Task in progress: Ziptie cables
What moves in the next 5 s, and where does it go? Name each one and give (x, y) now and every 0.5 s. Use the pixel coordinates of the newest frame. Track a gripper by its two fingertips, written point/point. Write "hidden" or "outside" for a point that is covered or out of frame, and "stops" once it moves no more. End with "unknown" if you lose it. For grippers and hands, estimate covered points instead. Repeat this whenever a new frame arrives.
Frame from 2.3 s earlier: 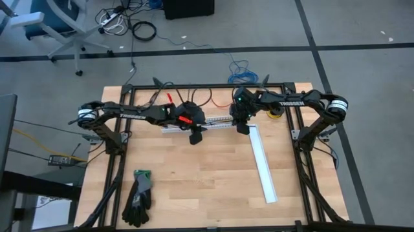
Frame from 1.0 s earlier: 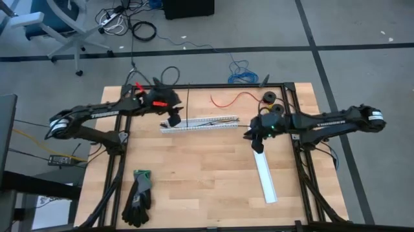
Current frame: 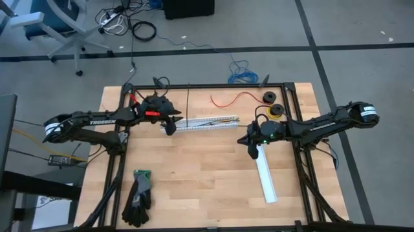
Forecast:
white duct cover strip: (263, 164) (263, 164) (263, 164) (264, 164) (269, 163) (263, 157) (257, 151) (251, 144) (245, 144) (244, 150) (243, 153)
robot's left gripper: (181, 113)/(183, 118) (187, 116)/(188, 121) (188, 118)/(188, 123) (188, 118)/(188, 123) (188, 119)/(189, 124) (189, 120)/(190, 126) (200, 124)/(201, 129) (209, 117)/(209, 123) (212, 114)/(211, 119) (214, 121)/(212, 125) (213, 122)/(212, 126)
robot's right gripper: (237, 142)/(237, 141) (256, 137)/(256, 137) (262, 140)/(262, 140) (259, 142)/(261, 139) (261, 147)/(261, 147) (254, 156)/(254, 156) (240, 136)/(240, 136) (236, 128)/(236, 128) (229, 116)/(229, 116) (232, 118)/(232, 118) (250, 136)/(250, 136)

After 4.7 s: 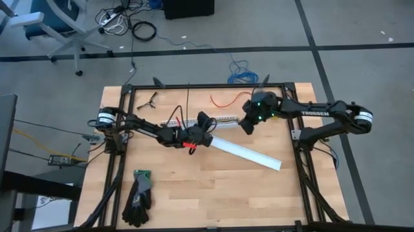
white duct cover strip: (243, 153) (243, 153) (243, 153) (243, 153) (242, 153) (241, 153) (240, 153) (237, 153) (233, 154) stops
robot's left gripper: (213, 119)/(212, 123) (214, 127)/(213, 131) (216, 144)/(214, 148) (216, 149)/(214, 154) (216, 149)/(214, 154) (216, 149)/(214, 154) (215, 150)/(214, 154) (217, 152)/(214, 156) (219, 147)/(217, 152) (218, 150)/(217, 151) (218, 152)/(217, 153)
robot's right gripper: (237, 124)/(237, 124) (254, 146)/(254, 146) (257, 160)/(257, 160) (250, 168)/(250, 167) (249, 160)/(250, 158) (250, 162)/(251, 160) (248, 163)/(248, 163) (244, 162)/(244, 162) (239, 164)/(239, 164) (238, 164)/(238, 164) (241, 162)/(241, 162)

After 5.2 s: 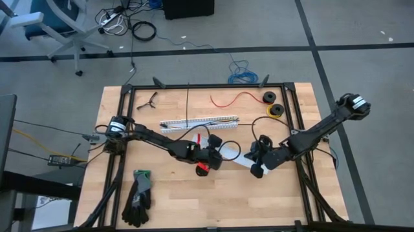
white duct cover strip: (231, 154) (233, 159) (233, 163) (226, 152) (232, 139) (229, 138) (226, 138) (225, 135) (230, 128) (237, 123) (238, 129)
robot's left gripper: (219, 154)/(219, 154) (217, 157)/(217, 157) (213, 159)/(213, 159) (213, 151)/(213, 152) (219, 140)/(219, 140) (211, 137)/(211, 138) (209, 137)/(209, 137) (210, 137)/(210, 137) (219, 124)/(218, 126) (223, 118)/(222, 122) (223, 107)/(223, 112)
robot's right gripper: (244, 157)/(244, 157) (244, 162)/(245, 161) (255, 168)/(255, 168) (267, 165)/(267, 165) (273, 156)/(273, 156) (270, 147)/(271, 145) (263, 146)/(267, 140) (263, 142)/(263, 141) (262, 145)/(262, 145) (260, 147)/(260, 147) (258, 156)/(258, 156)

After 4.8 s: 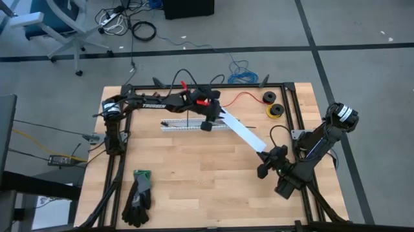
white duct cover strip: (237, 126) (240, 133) (239, 135) (242, 144) (242, 144) (242, 144) (242, 144) (242, 144) (243, 144) (243, 145) (244, 147)
robot's left gripper: (225, 113)/(224, 118) (219, 96)/(219, 101) (212, 88)/(213, 93) (208, 85)/(209, 90) (192, 90)/(194, 95) (184, 101)/(186, 106) (181, 104)/(182, 108) (180, 106)/(182, 111) stops
robot's right gripper: (258, 152)/(258, 152) (261, 165)/(261, 165) (260, 172)/(262, 171) (262, 175)/(266, 172) (255, 153)/(257, 150) (227, 131)/(230, 126) (216, 111)/(221, 103) (211, 115)/(217, 106) (215, 121)/(221, 111) (213, 123)/(219, 113) (216, 126)/(222, 116)

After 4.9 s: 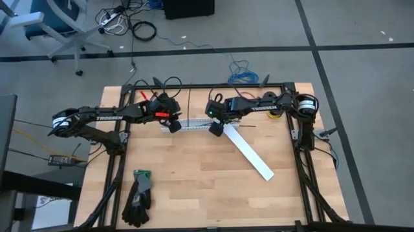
white duct cover strip: (243, 148) (246, 145) (248, 143) (254, 142) (261, 152) (265, 171) (267, 186) (264, 194) stops
robot's left gripper: (180, 109)/(182, 113) (180, 109)/(182, 113) (180, 110)/(182, 114) (186, 114)/(188, 118) (199, 118)/(200, 122) (214, 120)/(214, 124) (222, 118)/(220, 128) (227, 115)/(226, 126) (231, 116)/(230, 127) (232, 116)/(231, 127) (229, 120)/(228, 128)
robot's right gripper: (216, 126)/(222, 116) (217, 125)/(222, 118) (217, 125)/(222, 118) (221, 125)/(225, 118) (226, 136)/(230, 128) (228, 151)/(232, 143) (232, 159)/(238, 152) (232, 161)/(239, 154) (231, 162)/(237, 157) stops

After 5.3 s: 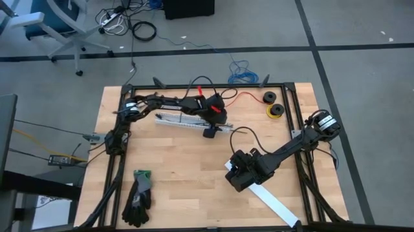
white slotted wire duct with cables: (194, 122) (186, 123) (175, 124) (170, 127) stops
black zip tie: (184, 102) (178, 102) (164, 104) stops
robot's left gripper: (222, 125)/(220, 132) (214, 129)/(211, 135) (205, 124)/(204, 130) (201, 126)/(200, 134) (201, 131)/(199, 139) (205, 131)/(201, 141) (208, 133)/(204, 143) stops

